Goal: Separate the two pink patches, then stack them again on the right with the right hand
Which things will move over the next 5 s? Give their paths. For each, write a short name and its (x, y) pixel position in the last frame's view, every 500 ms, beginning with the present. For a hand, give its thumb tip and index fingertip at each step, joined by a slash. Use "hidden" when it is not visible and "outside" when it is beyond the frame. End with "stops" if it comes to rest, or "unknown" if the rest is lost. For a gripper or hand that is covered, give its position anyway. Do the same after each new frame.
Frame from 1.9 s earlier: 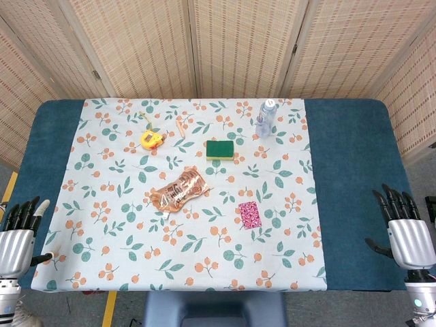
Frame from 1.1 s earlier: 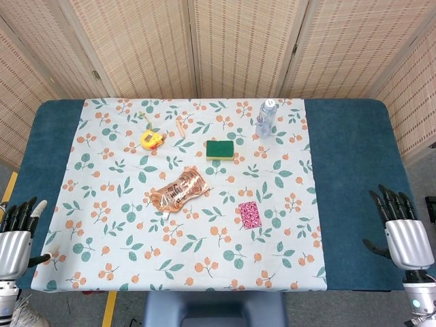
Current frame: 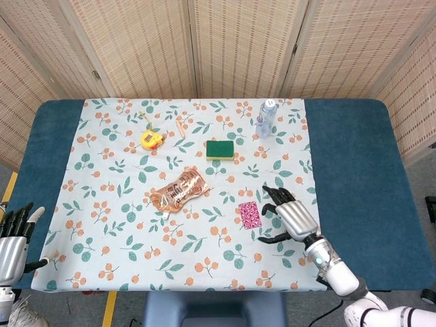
pink patterned patch: (250, 215) (250, 215) (250, 215) (250, 215) (253, 215) (254, 215) (254, 215) (258, 214) (278, 212) stops
pink patterned patch: (250, 215) (250, 215) (250, 215) (250, 215) (254, 214) (255, 214) (255, 214) (260, 213) (280, 212) (281, 212) (289, 212)
right robot hand: (259, 238)/(263, 214) (241, 233)/(249, 212) (238, 234)/(246, 214) (236, 234)/(244, 214) (245, 231)/(254, 212) (254, 229)/(263, 211) (237, 234)/(245, 215) (244, 231)/(253, 213) (263, 227)/(273, 209) (266, 230)/(277, 213) (275, 232)/(285, 215)

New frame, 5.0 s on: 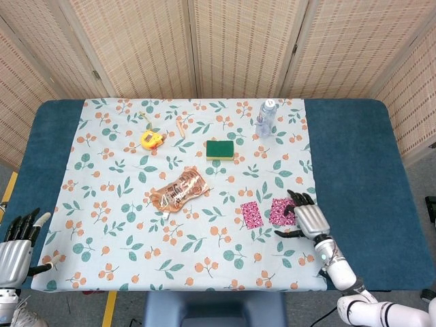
pink patterned patch: (289, 212) (291, 212) (291, 212) (293, 212) (294, 213) (297, 213) (302, 213) stops
right robot hand: (275, 232)/(285, 215) (292, 229)/(304, 211) (279, 230)/(289, 213) (287, 229)/(298, 213) (276, 229)/(286, 212) (276, 228)/(286, 211) (276, 230)/(281, 209) (263, 231)/(255, 201) (256, 230)/(246, 199) (254, 230)/(245, 200) (256, 230)/(249, 202)

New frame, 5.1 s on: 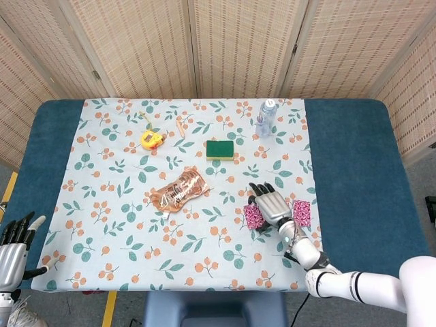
pink patterned patch: (254, 217) (278, 210) (297, 210) (302, 212) (302, 212) (302, 213) hidden hidden hidden (302, 213) (302, 213)
pink patterned patch: hidden (279, 212) (279, 212) (279, 212) (279, 212) (279, 212) (279, 212) (279, 212) (281, 212) (287, 211) (305, 211)
right robot hand: (257, 230)/(249, 202) (280, 223)/(277, 197) (297, 224)/(298, 197) (301, 225)/(302, 198) (300, 226)/(301, 197) (288, 228)/(288, 197) (277, 228)/(277, 198) (275, 227)/(277, 198) (278, 227)/(279, 199) (286, 226)/(284, 198) (305, 225)/(302, 197)

